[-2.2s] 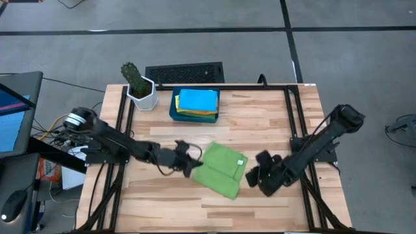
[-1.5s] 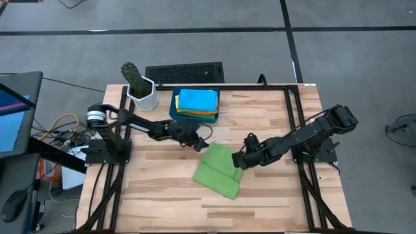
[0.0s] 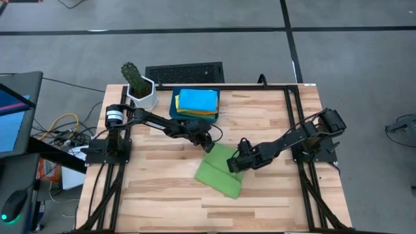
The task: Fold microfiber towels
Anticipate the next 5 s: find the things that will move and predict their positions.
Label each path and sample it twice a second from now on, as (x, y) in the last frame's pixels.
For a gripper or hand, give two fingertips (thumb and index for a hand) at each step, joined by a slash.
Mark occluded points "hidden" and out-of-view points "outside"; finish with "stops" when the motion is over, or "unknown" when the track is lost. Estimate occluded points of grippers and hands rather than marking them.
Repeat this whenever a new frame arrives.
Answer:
green microfiber towel: (221, 170) (221, 170) (221, 170) (224, 170) (224, 170) (225, 182) (223, 189) (222, 192) (222, 195) stops
robot's left gripper: (211, 143)/(211, 143) (211, 143)/(212, 143) (212, 142)/(212, 142) (212, 143)/(213, 143) (215, 144)/(215, 144) (213, 161)/(213, 161) (210, 168)/(210, 168) (203, 174)/(203, 174) (203, 176)/(203, 176) stops
robot's right gripper: (239, 162)/(242, 161) (235, 163)/(245, 160) (239, 159)/(249, 157) (243, 160)/(245, 159) (243, 159)/(244, 159) (244, 171)/(244, 170) (238, 186)/(238, 185) (237, 192)/(238, 191) (234, 201)/(235, 200) (233, 207)/(234, 203) (231, 212)/(232, 204)

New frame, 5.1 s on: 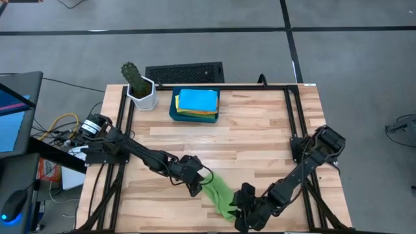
green microfiber towel: (220, 196) (219, 196) (220, 196) (221, 196) (221, 197) (223, 195) (225, 193) (226, 195) (227, 196) (229, 199) (231, 201)
robot's left gripper: (204, 179)/(204, 179) (205, 183)/(205, 186) (203, 185)/(205, 193) (204, 181)/(207, 188) (209, 177)/(213, 184) (210, 180)/(213, 185) (213, 176)/(217, 179) (215, 174)/(219, 178) (208, 174)/(212, 179) (213, 178)/(218, 184) (216, 185)/(219, 190)
robot's right gripper: (229, 212)/(231, 204) (225, 206)/(226, 198) (224, 205)/(226, 198) (226, 204)/(228, 197) (235, 209)/(236, 202) (238, 206)/(240, 199) (223, 211)/(225, 203) (231, 211)/(233, 206) stops

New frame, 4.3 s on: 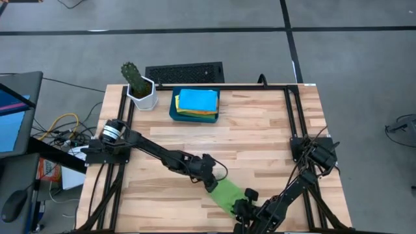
green microfiber towel: (228, 198) (230, 200) (233, 203) (234, 195) (228, 138) (210, 110) (199, 94) (198, 97) stops
robot's left gripper: (211, 174)/(215, 180) (216, 184)/(220, 190) (219, 191)/(219, 191) (226, 177)/(226, 178) (221, 127)/(221, 127) (198, 86)/(198, 86) (187, 87)/(188, 87) (182, 92)/(185, 94) (173, 86)/(178, 93) (183, 69)/(186, 75) (164, 87)/(165, 93)
robot's right gripper: (232, 212)/(234, 206) (232, 212)/(234, 207) (235, 213)/(237, 208) (251, 199)/(253, 194) (247, 196)/(250, 191) (246, 196)/(249, 191) (244, 192)/(247, 187) (244, 192)/(247, 188) (239, 181)/(242, 176) (226, 118)/(229, 113) (264, 93)/(267, 89)

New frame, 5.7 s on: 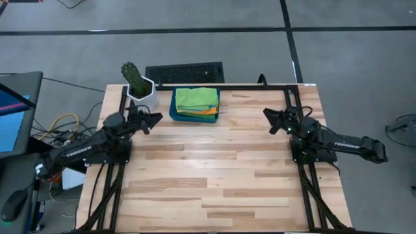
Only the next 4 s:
human hand: outside outside outside outside (3, 201)/(18, 200) (12, 194)/(27, 194) (14, 200)/(29, 202) stops
robot's left gripper: (162, 113)/(163, 115) (161, 126)/(160, 131) (163, 133)/(163, 138) stops

